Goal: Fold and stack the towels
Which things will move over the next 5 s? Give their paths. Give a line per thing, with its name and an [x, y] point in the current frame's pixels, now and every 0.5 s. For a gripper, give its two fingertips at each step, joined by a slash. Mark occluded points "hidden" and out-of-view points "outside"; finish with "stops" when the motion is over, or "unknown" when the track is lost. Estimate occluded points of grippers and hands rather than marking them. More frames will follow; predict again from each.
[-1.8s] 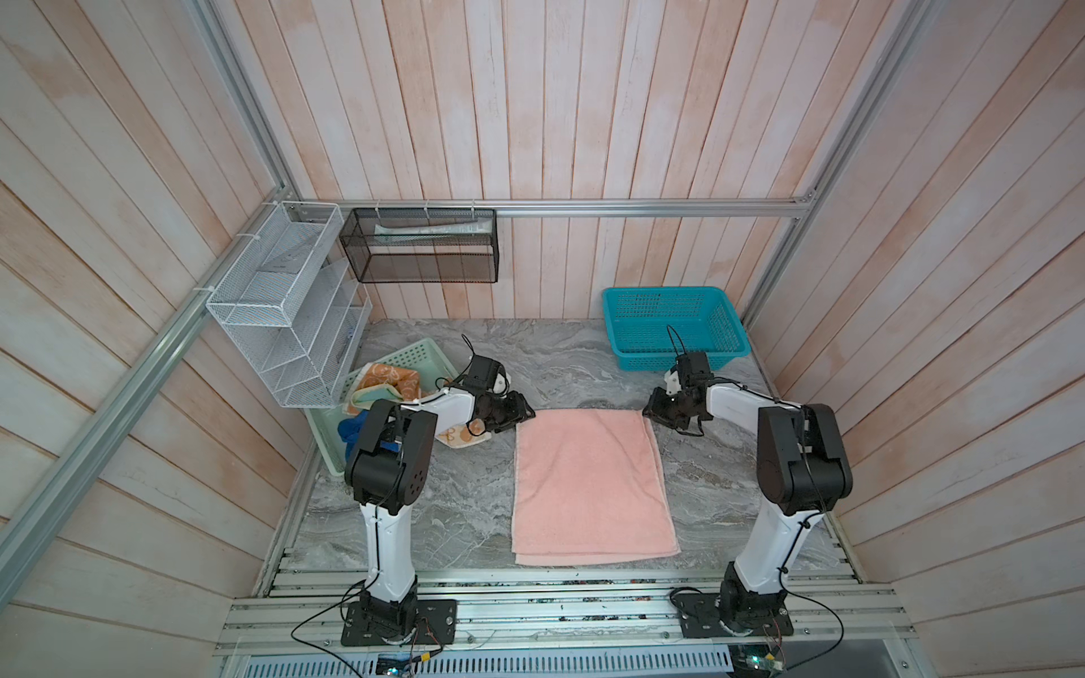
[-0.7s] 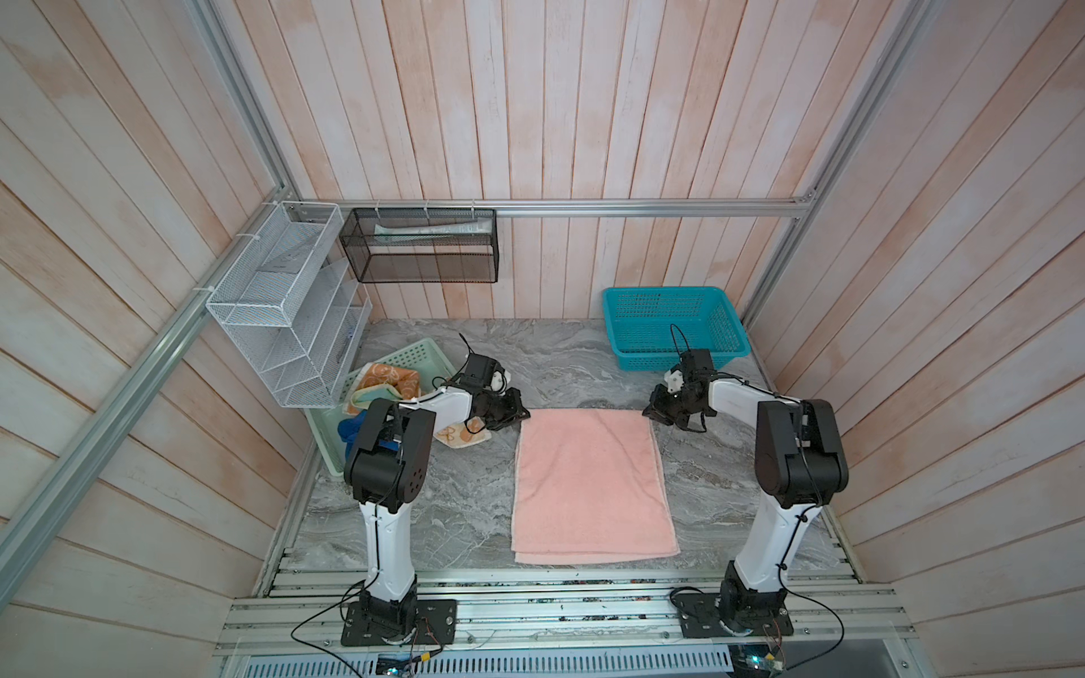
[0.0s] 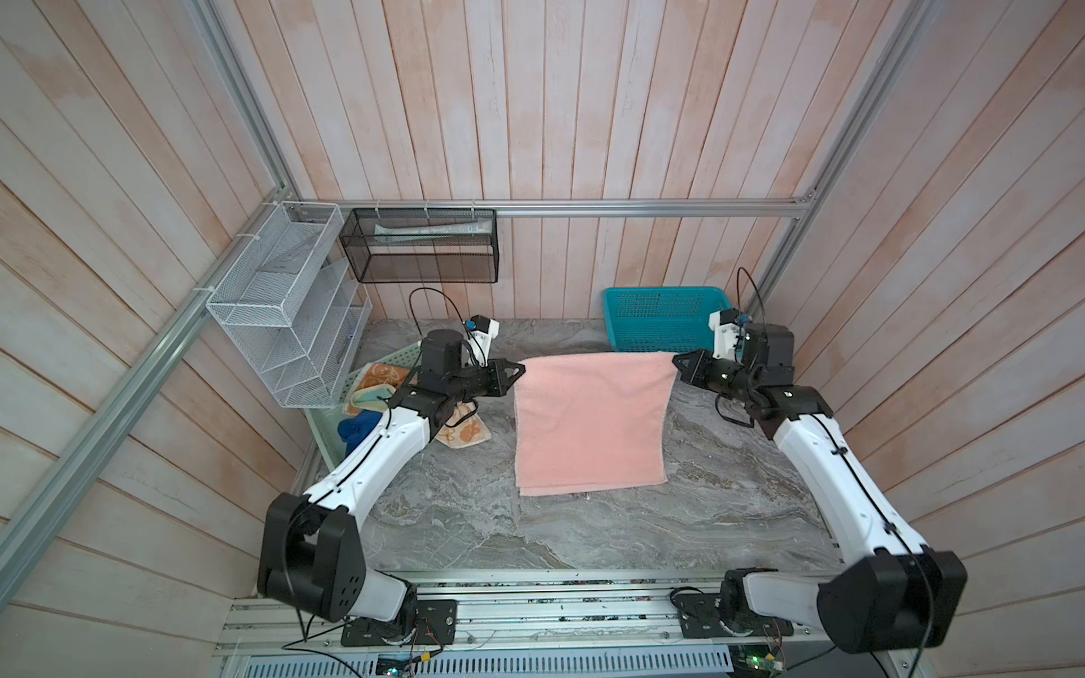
pink towel: [592, 422] [598, 408] [575, 450] [574, 444] [578, 454] stops
left gripper: [524, 371]/[526, 366] [515, 373]/[517, 368] [511, 386]/[513, 381] [516, 386]/[516, 381] [508, 425]/[510, 420] [499, 455]/[502, 448] [508, 469]/[510, 462] [506, 479]/[509, 471] [501, 488]/[504, 480] [519, 470]/[524, 461] [563, 461]/[572, 453]
right gripper: [673, 358]/[675, 363] [699, 358]/[702, 364] [663, 391]/[664, 396] [644, 378]/[645, 383] [648, 419]/[650, 424] [647, 448]/[651, 453] [638, 452]/[643, 457] [637, 457]/[643, 462] [640, 461]/[646, 468] [636, 463]/[644, 468] [623, 447]/[632, 453]

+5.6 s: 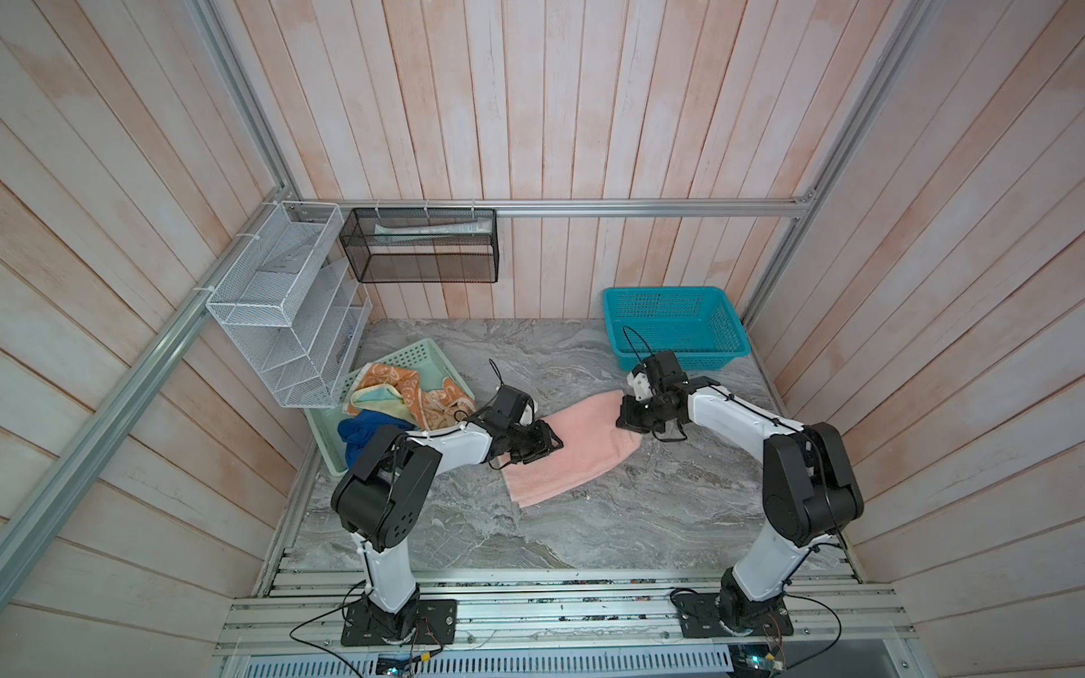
pink towel: [571, 447] [597, 346] [587, 363] [575, 371] [593, 343] [616, 360] [635, 386] [644, 386] [644, 388] [652, 386] [663, 384]
teal plastic basket: [673, 327] [676, 327] [666, 344] [654, 375] [651, 381] [651, 381] [651, 381] [651, 381] [651, 381] [659, 379] [670, 376]
left gripper: [554, 451]/[563, 442] [541, 431]/[551, 422] [539, 431]/[549, 422] [531, 411]/[541, 401] [526, 401]/[536, 390] [525, 404]/[535, 392] [524, 408]/[534, 396] [525, 405]/[536, 395] [530, 402]/[540, 392] [556, 402]/[565, 393] [580, 401]/[588, 392]
right gripper: [615, 420]/[621, 425] [627, 315]/[629, 322] [619, 358]/[624, 364] [605, 342]/[610, 349] [613, 309]/[618, 316] [639, 338]/[644, 344] [666, 376]/[671, 383] [679, 373]/[684, 380] [669, 363]/[677, 372] stops

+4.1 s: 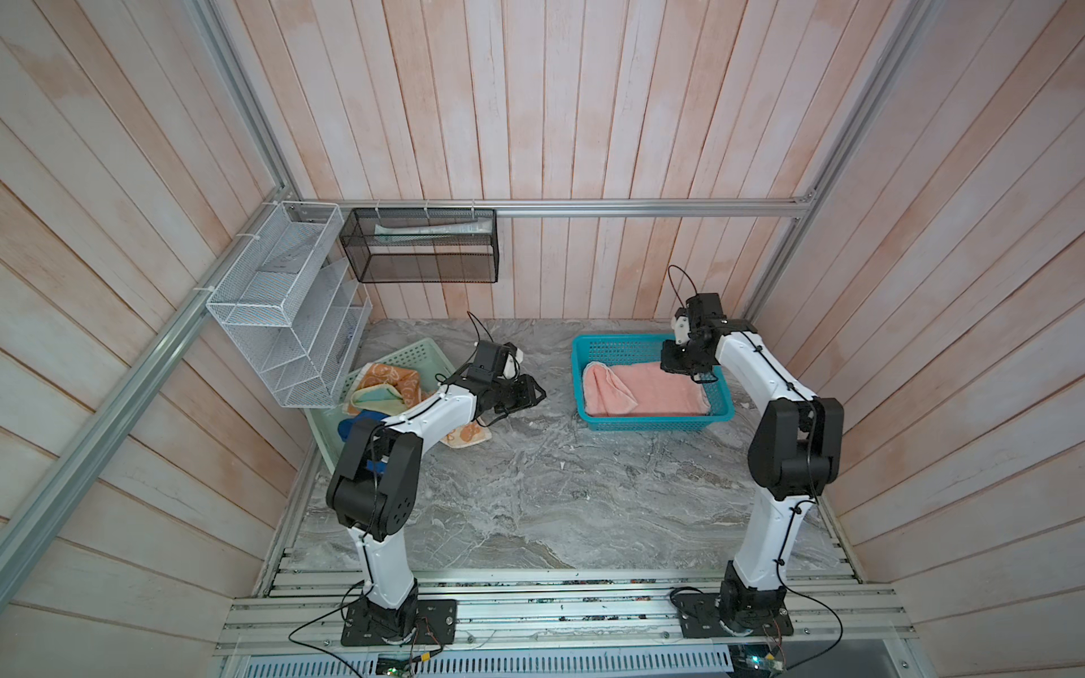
pink towel: [644, 388] [655, 386] [665, 383] [674, 381] [678, 380] [680, 379] [680, 378] [678, 370] [674, 362] stops
blue towel: [371, 441] [371, 441] [371, 441] [371, 441] [371, 441] [371, 441] [371, 441] [372, 443] [373, 442] [423, 413] [506, 366]
teal plastic basket: [651, 381] [661, 378] [672, 375] [681, 373] [687, 371] [687, 371] [687, 371] [685, 363] [681, 356] stops
left gripper: [537, 403]/[546, 393] [561, 402]/[570, 393] [585, 401]/[593, 392] [606, 402]/[614, 393] [607, 402]/[616, 394] [548, 376]/[558, 367] [433, 396]/[440, 385] [394, 432]/[405, 421] [388, 426]/[396, 418] [423, 385]/[430, 378] [488, 325]/[493, 319]
right gripper: [659, 363]/[668, 371] [662, 366]/[671, 373] [666, 369]/[674, 375] [660, 374]/[668, 380] [629, 382]/[637, 388] [637, 375]/[645, 382] [641, 428]/[650, 437] [633, 419]/[641, 429] [626, 392]/[634, 402] [629, 374]/[637, 385] [634, 356]/[642, 368]

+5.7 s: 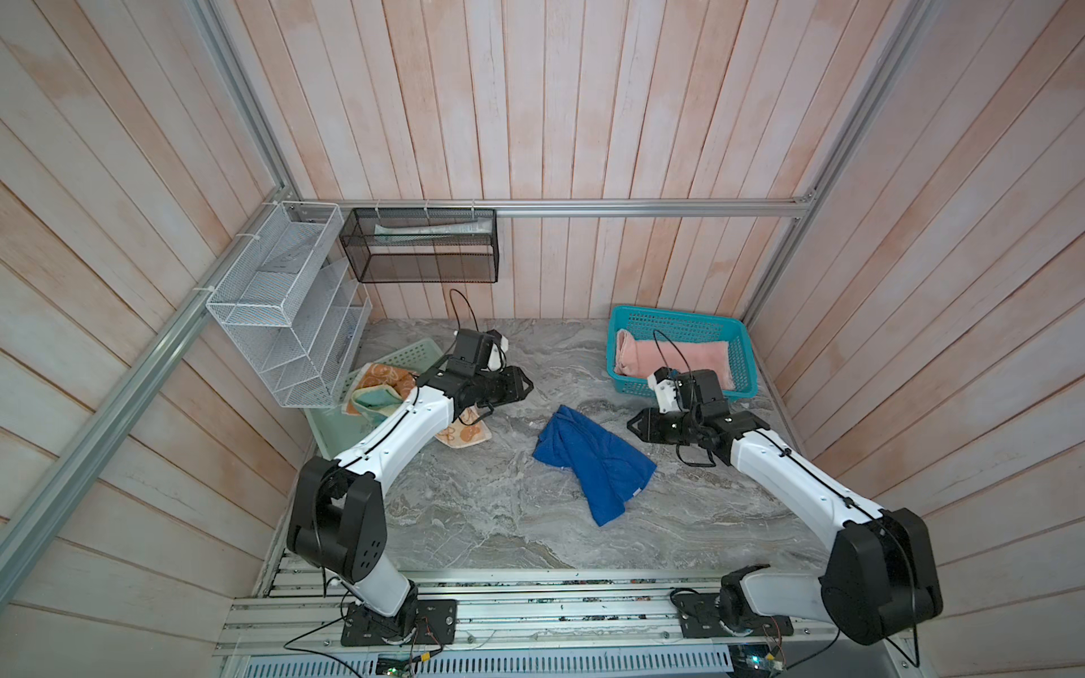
blue towel: [595, 459] [595, 459] [590, 459] [583, 442] [577, 434] [573, 439] [569, 444] [568, 446] stops
left gripper: [524, 397]/[534, 385] [556, 427]/[563, 417] [556, 419]/[562, 412] [543, 391]/[547, 386] [534, 394]/[538, 388] [533, 425]/[539, 418] [533, 457]/[540, 449] [537, 468]/[546, 458] [539, 424]/[545, 413] [519, 412]/[524, 403] [523, 465]/[528, 458]
right gripper: [626, 424]/[637, 436] [612, 478]/[622, 486] [606, 490]/[614, 497] [604, 448]/[609, 455] [603, 431]/[609, 438] [603, 454]/[609, 462] [602, 477]/[609, 485] [604, 492]/[610, 500] stops

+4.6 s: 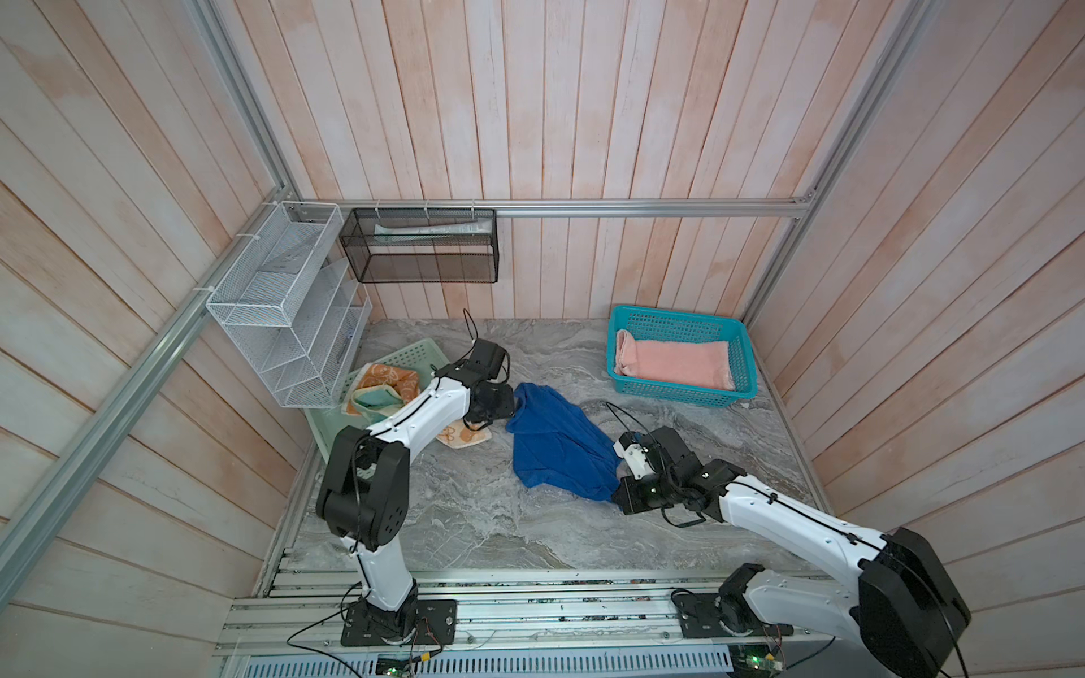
blue towel: [561, 444] [561, 449] [569, 435] [584, 392] [592, 363] [595, 349] [581, 354] [565, 362] [549, 411] [542, 443] [546, 458]
left gripper: [512, 412]/[517, 403] [527, 485]/[532, 478] [540, 428]/[544, 421] [563, 334]/[567, 326] [566, 285]/[570, 276] [556, 267]/[561, 257] [535, 252]/[540, 242] [513, 238]/[517, 227] [501, 328]/[503, 319] [512, 423]/[515, 415] [533, 485]/[537, 476]
right gripper: [610, 497]/[617, 503] [609, 495]/[615, 502] [615, 459]/[620, 466] [677, 344]/[681, 352] [728, 270]/[732, 278] [760, 237]/[764, 245] [721, 224]/[724, 233] [671, 215]/[673, 223] [608, 299]/[611, 307] [585, 415]/[589, 422] [589, 467]/[594, 474]

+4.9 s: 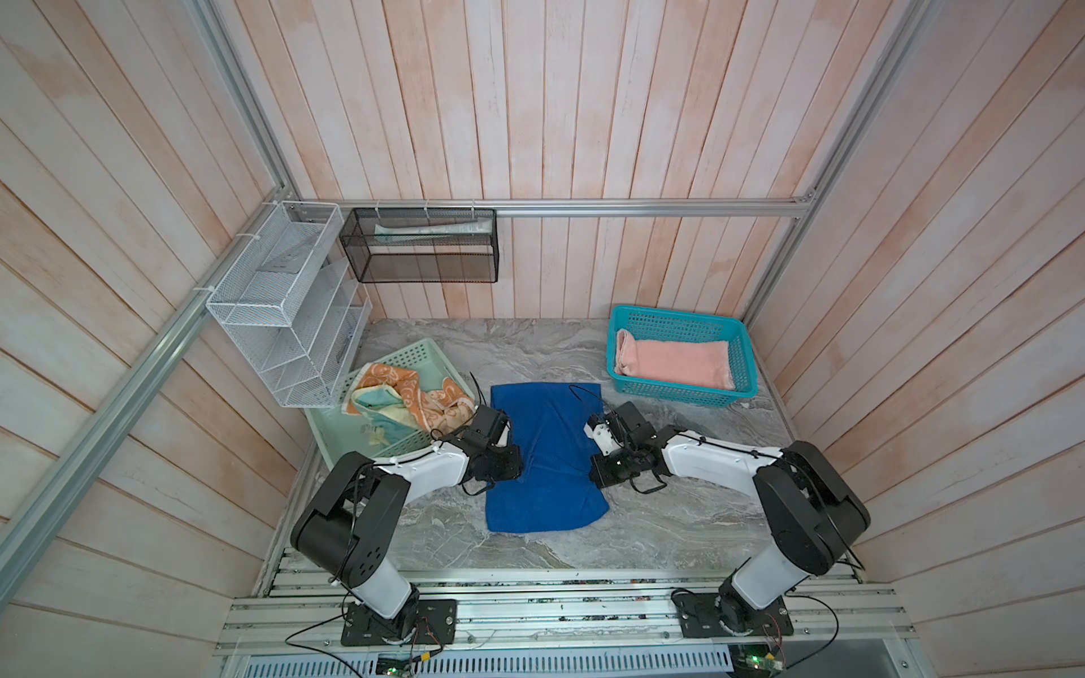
left gripper: [519, 473]/[522, 464] [572, 518]/[579, 509] [598, 544]/[607, 535] [576, 517]/[584, 508] [534, 463]/[541, 453] [524, 466]/[530, 457] [527, 470]/[532, 463] [515, 427]/[519, 420] [500, 497]/[504, 490] [500, 497]/[504, 490] [498, 518]/[502, 511]
right gripper: [590, 475]/[595, 481] [585, 447]/[590, 454] [584, 433]/[589, 439] [588, 436]/[593, 442] [594, 444]/[599, 451] [597, 448]/[602, 455] [600, 449]/[605, 456] [610, 422]/[615, 429] [612, 492]/[617, 498] [615, 495]/[620, 502] [616, 506]/[621, 513]

